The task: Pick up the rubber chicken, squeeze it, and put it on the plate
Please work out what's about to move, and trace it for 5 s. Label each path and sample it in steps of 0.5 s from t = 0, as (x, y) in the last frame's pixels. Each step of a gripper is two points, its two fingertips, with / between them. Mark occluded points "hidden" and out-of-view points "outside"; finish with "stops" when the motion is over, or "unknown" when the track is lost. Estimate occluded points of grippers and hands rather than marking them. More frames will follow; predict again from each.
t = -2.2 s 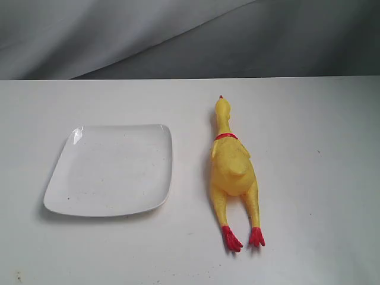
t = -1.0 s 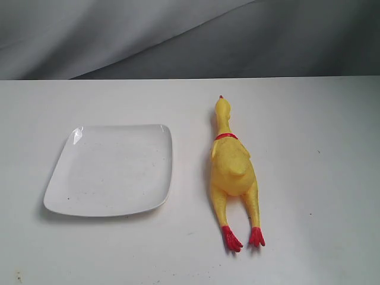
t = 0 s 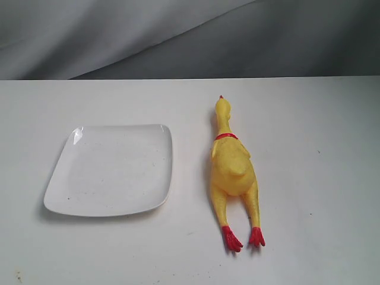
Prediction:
yellow rubber chicken: (232, 169) (232, 169) (232, 169) (232, 169) (228, 157) (224, 97) (207, 107) (188, 132) (175, 127) (163, 122) (154, 118)
robot's left gripper: outside outside outside outside outside outside outside outside outside outside/(20, 168) (73, 62)/(92, 142)
robot's right gripper: outside outside (260, 178)/(274, 169) (246, 203)/(267, 191) (253, 197)/(259, 193) (268, 98)/(274, 93) (280, 118)/(283, 110) (246, 149)/(248, 141) (240, 150)/(242, 142) (232, 151)/(235, 143) (223, 151)/(226, 143)

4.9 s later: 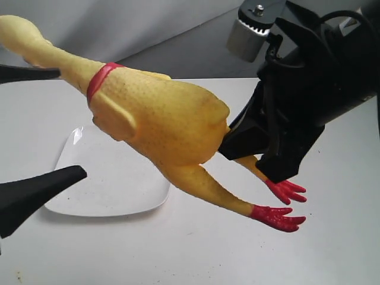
yellow rubber chicken: (154, 118) (154, 119) (158, 124) (158, 128) (157, 132) (156, 136) (153, 137) (151, 138) (151, 140) (150, 141) (152, 137)
robot's left gripper: (56, 57)/(82, 140) (114, 64)/(123, 136) (113, 73)/(120, 111) (113, 85)/(120, 123) (115, 68)/(130, 141) (119, 87)/(127, 128) (115, 86)/(123, 127) (110, 75)/(123, 133) (114, 91)/(121, 121) (102, 64)/(121, 139) (108, 85)/(117, 117)
robot's right gripper: (223, 151)/(226, 143) (221, 151)/(225, 143) (219, 156)/(222, 149) (219, 158)/(222, 151) (218, 159)/(221, 152) (216, 163)/(219, 156) (216, 161)/(219, 154) stops

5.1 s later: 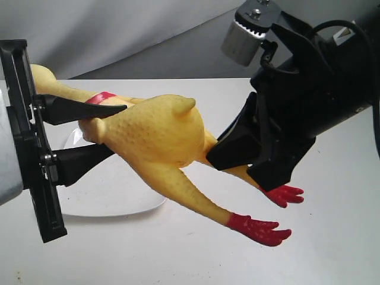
yellow rubber chicken: (152, 137) (146, 126) (134, 100) (129, 123) (126, 159) (129, 163) stops
robot's left gripper: (109, 87)/(117, 116) (103, 83)/(114, 120) outside/(73, 82) outside stops
robot's right gripper: (214, 160)/(217, 154) (212, 158)/(215, 152) (203, 127)/(207, 122) (169, 143)/(172, 139) (163, 176)/(166, 173) (162, 153)/(176, 137) (209, 24)/(209, 24) outside outside outside outside

